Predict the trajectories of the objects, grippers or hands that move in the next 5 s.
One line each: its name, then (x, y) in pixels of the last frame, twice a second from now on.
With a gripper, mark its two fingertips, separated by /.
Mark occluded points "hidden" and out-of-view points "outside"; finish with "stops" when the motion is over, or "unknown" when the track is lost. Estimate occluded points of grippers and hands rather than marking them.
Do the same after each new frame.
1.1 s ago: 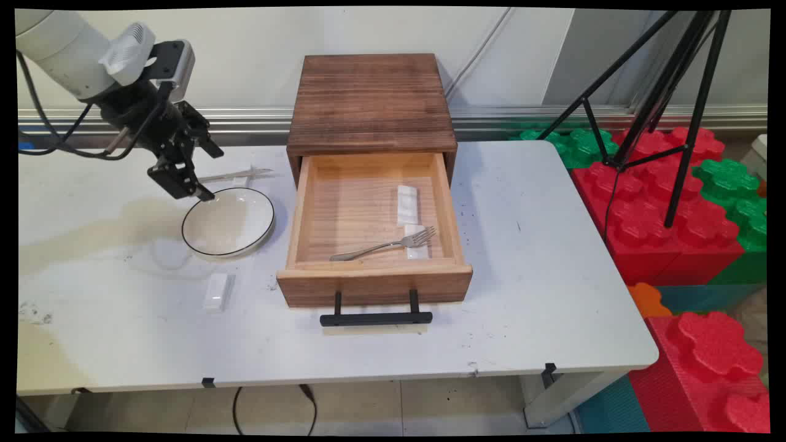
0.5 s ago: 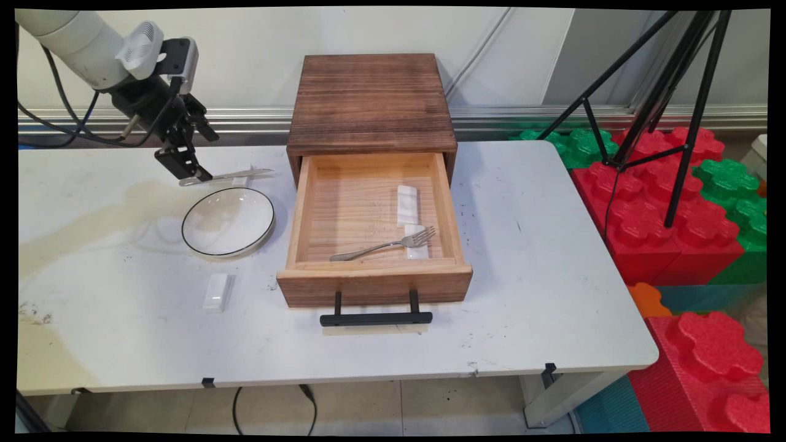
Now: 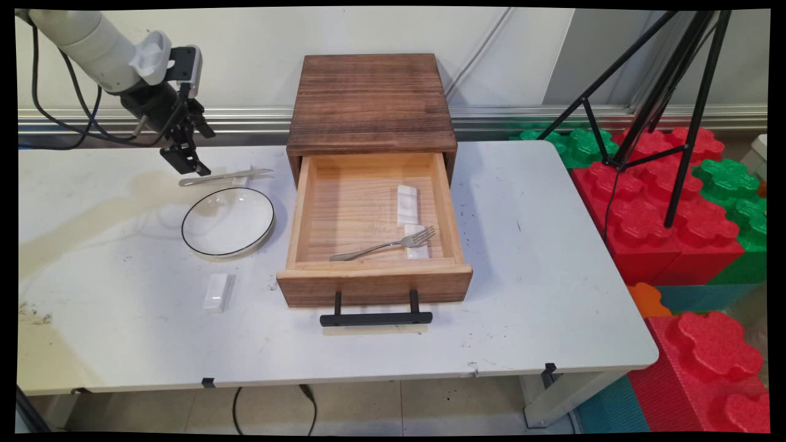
silver table knife: (226, 176) (226, 176) (226, 176) (226, 176) (226, 176) (226, 176) (225, 176) (225, 176) (225, 168) (225, 156) (230, 150)
black robot gripper: (206, 173)/(212, 135) (205, 178)/(210, 142) (209, 183)/(212, 149) (214, 189)/(217, 155) (217, 191)/(220, 159) (218, 189)/(222, 163) (219, 185)/(222, 168) (221, 182)/(223, 173) (221, 173)/(223, 167) (220, 162)/(223, 156) (225, 157)/(228, 150)

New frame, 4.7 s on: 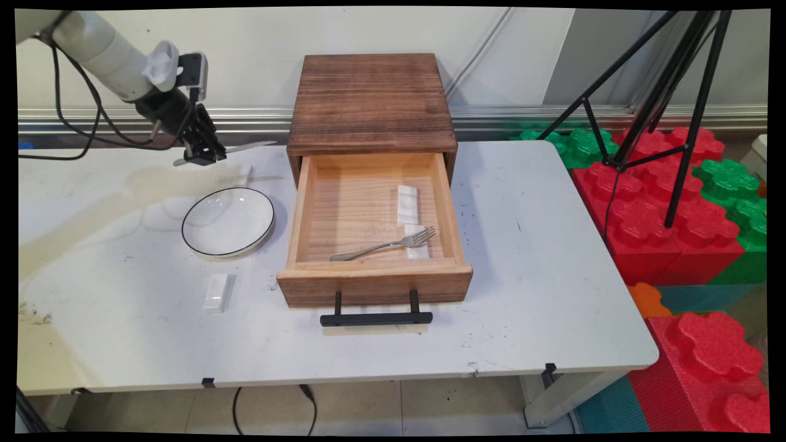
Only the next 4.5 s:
silver table knife: (225, 151) (235, 149) (258, 154) (298, 158) (334, 162) (368, 166) (381, 182) (382, 194) (381, 201) (381, 203)
black robot gripper: (220, 157)/(222, 151) (230, 156)/(232, 149) (253, 162)/(256, 155) (292, 165)/(294, 158) (326, 170)/(328, 163) (359, 175)/(361, 168) (373, 190)/(374, 183) (376, 202)/(376, 195) (376, 208)/(376, 202) (376, 210)/(376, 204)

